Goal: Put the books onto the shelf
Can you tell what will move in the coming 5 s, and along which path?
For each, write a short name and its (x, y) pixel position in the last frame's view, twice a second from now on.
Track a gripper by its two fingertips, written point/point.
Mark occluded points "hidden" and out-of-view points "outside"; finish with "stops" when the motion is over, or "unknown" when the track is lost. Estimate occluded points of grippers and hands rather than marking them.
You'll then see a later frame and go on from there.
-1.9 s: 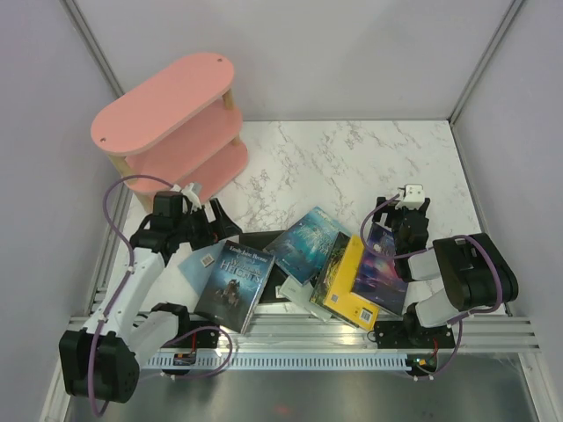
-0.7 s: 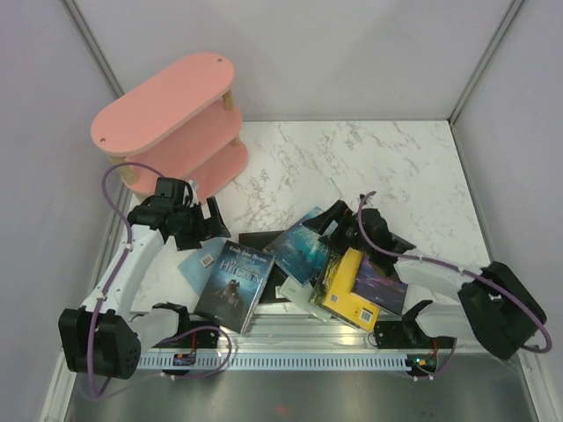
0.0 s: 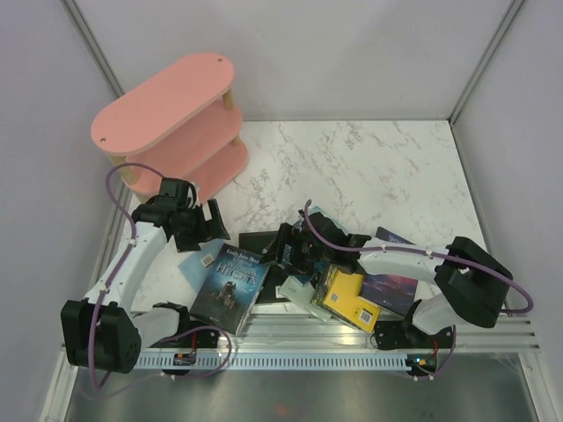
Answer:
dark Wuthering Heights book: (230, 288) (230, 289) (239, 267) (252, 239) (264, 210) (262, 195) (259, 181) (256, 167) (209, 92) (188, 62) (189, 71)
robot's left gripper: (201, 248)/(228, 237) (207, 261)/(233, 249) (215, 264)/(237, 249) (220, 241)/(241, 225) (223, 216)/(243, 209) (222, 198)/(243, 193) (250, 204)/(250, 204) (247, 172)/(249, 171) (193, 79)/(195, 76) (184, 67)/(185, 61) (175, 84)/(180, 66)
robot's right gripper: (261, 262)/(281, 272) (248, 270)/(268, 280) (254, 267)/(265, 271) (270, 249)/(271, 249) (294, 191)/(296, 192) (291, 188)/(291, 190) (288, 173)/(288, 174) (285, 150)/(285, 163) (299, 148)/(300, 162) (299, 157)/(303, 172) (301, 162)/(306, 177)

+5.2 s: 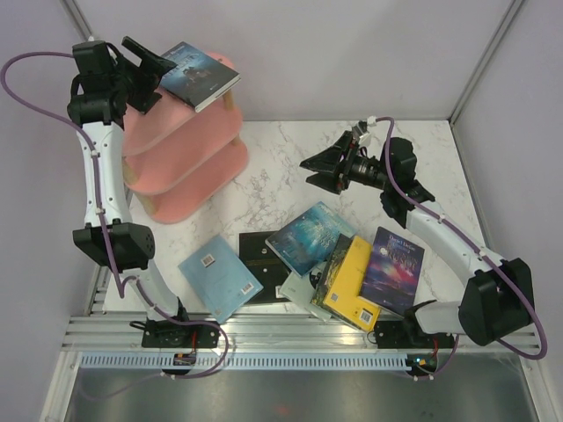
teal ocean cover book: (311, 239) (311, 239) (311, 239) (311, 239) (310, 239) (308, 235) (305, 232) (322, 208) (298, 141) (258, 111) (216, 83)
robot's left gripper: (161, 93)/(174, 65) (142, 117)/(164, 91) (242, 213)/(268, 205) (280, 210)/(300, 205) (289, 229)/(304, 224) (291, 238)/(302, 231) (296, 230)/(299, 226) (309, 205)/(311, 202) (287, 135)/(289, 133) (194, 33)/(196, 26) (163, 45)/(163, 36)
robot's right gripper: (302, 164)/(307, 178) (308, 179)/(323, 193) (334, 197)/(356, 209) (343, 227)/(367, 240) (323, 230)/(343, 246) (313, 220)/(330, 235) (313, 216)/(328, 231) (340, 166)/(350, 185) (350, 153)/(355, 177) (348, 162)/(351, 186) (347, 166)/(350, 190)

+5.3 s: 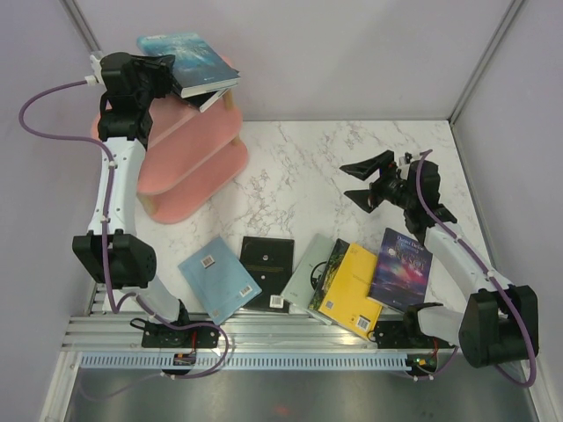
light blue book: (220, 279) (220, 279) (220, 279) (220, 279) (220, 279) (220, 279) (218, 282) (211, 291) (225, 281) (252, 228) (265, 190)
robot's left gripper: (171, 65)/(171, 56) (166, 63)/(165, 53) (169, 81)/(170, 57) (151, 91)/(160, 57) (150, 113)/(170, 86) (188, 214)/(210, 192) (186, 219)/(209, 198) (184, 221)/(207, 200) (181, 221)/(204, 202) (191, 202)/(213, 187) (212, 191)/(229, 182)
robot's right gripper: (342, 168)/(346, 191) (337, 171)/(341, 194) (334, 171)/(338, 194) (334, 171)/(338, 194) (268, 177)/(285, 188) (231, 239)/(251, 243) (214, 244)/(232, 246) (217, 264)/(225, 265) (232, 270)/(232, 270) (278, 199)/(278, 199) (287, 177)/(287, 177)

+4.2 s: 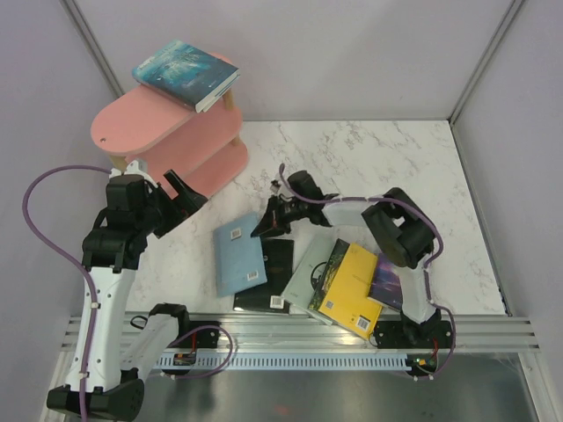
light blue book: (240, 254) (263, 205) (262, 183) (264, 178) (253, 151) (230, 103) (201, 67) (178, 47) (182, 59) (179, 66) (180, 66)
robot's left gripper: (180, 217)/(205, 198) (200, 192)/(220, 181) (221, 194)/(235, 184) (238, 182)/(240, 180) (250, 187)/(250, 187) (222, 125)/(222, 125) (179, 46)/(180, 45) (178, 55)/(178, 54) (177, 79)/(181, 57) (152, 91)/(158, 62) (152, 84)/(152, 84)
robot's right gripper: (254, 236)/(254, 236) (288, 183)/(288, 183) (286, 171)/(286, 171) (286, 165)/(286, 165) (290, 160)/(288, 162) (319, 147)/(307, 166) (318, 158)/(309, 177) (315, 163)/(309, 182) (312, 169)/(310, 188) (309, 175)/(312, 194) (310, 184)/(311, 189)

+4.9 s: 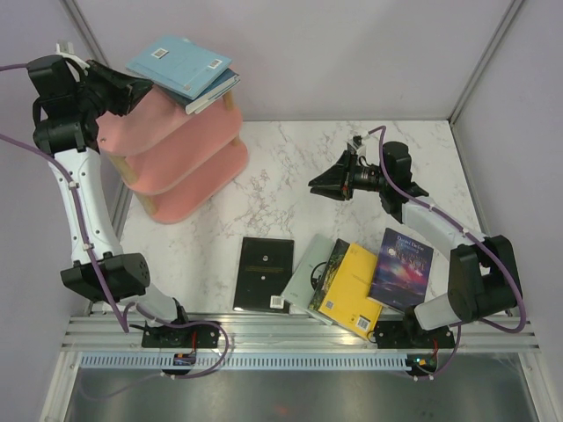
black book: (264, 274) (264, 274) (264, 274) (264, 274) (264, 274) (263, 276) (267, 281) (268, 268) (264, 239) (263, 208) (261, 172)
pale green book: (319, 280) (319, 280) (319, 280) (319, 280) (319, 280) (321, 281) (325, 283) (329, 285) stops
purple galaxy cover book: (400, 271) (400, 271) (400, 271) (400, 271) (400, 271) (400, 271) (404, 271) (411, 272) (417, 273) stops
robot's left gripper: (151, 84)/(151, 82) (170, 88)/(170, 88) (174, 88)/(174, 88) (169, 123)/(170, 122) (219, 230)/(238, 215) (231, 263)/(254, 250) (242, 283)/(263, 266) (251, 280)/(267, 262) (241, 241)/(258, 227) (251, 202)/(253, 200) (246, 174)/(247, 172)
robot's right gripper: (310, 184)/(311, 189) (310, 183)/(311, 189) (308, 180)/(310, 186) (281, 187)/(297, 198) (279, 223)/(301, 230) (274, 244)/(297, 248) (267, 242)/(281, 253) (269, 261)/(270, 262) (267, 222)/(268, 224) (272, 182)/(272, 186) (283, 153)/(276, 167)

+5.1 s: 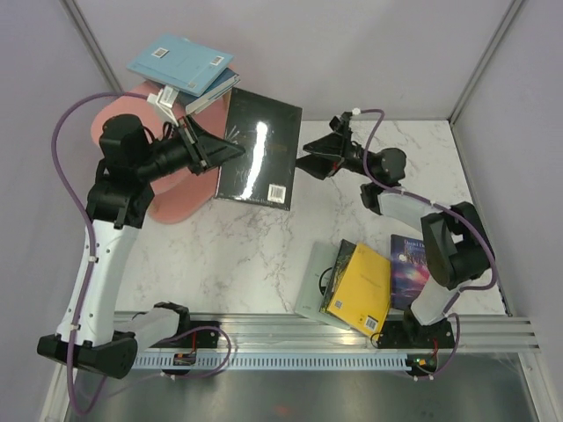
black book: (259, 149) (215, 52) (175, 35) (174, 44) (177, 53) (180, 63) stops
robot's left gripper: (242, 150)/(243, 148) (200, 60)/(201, 57) (165, 37)/(165, 33) (165, 49)/(166, 45) (166, 61)/(168, 46) (161, 77)/(170, 57) (137, 84)/(152, 63) (177, 149)/(201, 132) (279, 241)/(300, 240) (313, 272)/(331, 274) (325, 273)/(338, 274)
robot's right gripper: (303, 148)/(294, 162) (327, 159)/(321, 172) (324, 166)/(322, 178) (323, 171)/(322, 183) (321, 177)/(322, 189) (321, 183)/(323, 194) (321, 187)/(325, 199) (341, 185)/(358, 193) (352, 221)/(373, 229) (353, 220)/(377, 229) (354, 219)/(378, 229)

